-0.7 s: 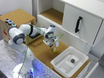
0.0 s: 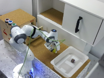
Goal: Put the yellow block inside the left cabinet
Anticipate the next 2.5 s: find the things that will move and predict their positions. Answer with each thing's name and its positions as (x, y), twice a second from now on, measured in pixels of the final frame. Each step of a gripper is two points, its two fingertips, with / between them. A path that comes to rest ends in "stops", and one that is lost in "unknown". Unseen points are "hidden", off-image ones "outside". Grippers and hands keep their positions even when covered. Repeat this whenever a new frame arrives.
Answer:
yellow block: (54, 51) (54, 51) (54, 50) (54, 45) (53, 34) (52, 27)
gripper: (57, 50)/(53, 47) (57, 50)/(53, 47) (56, 50)/(54, 48) (56, 45)/(54, 44) (55, 33)/(53, 32) (53, 24)/(51, 23)

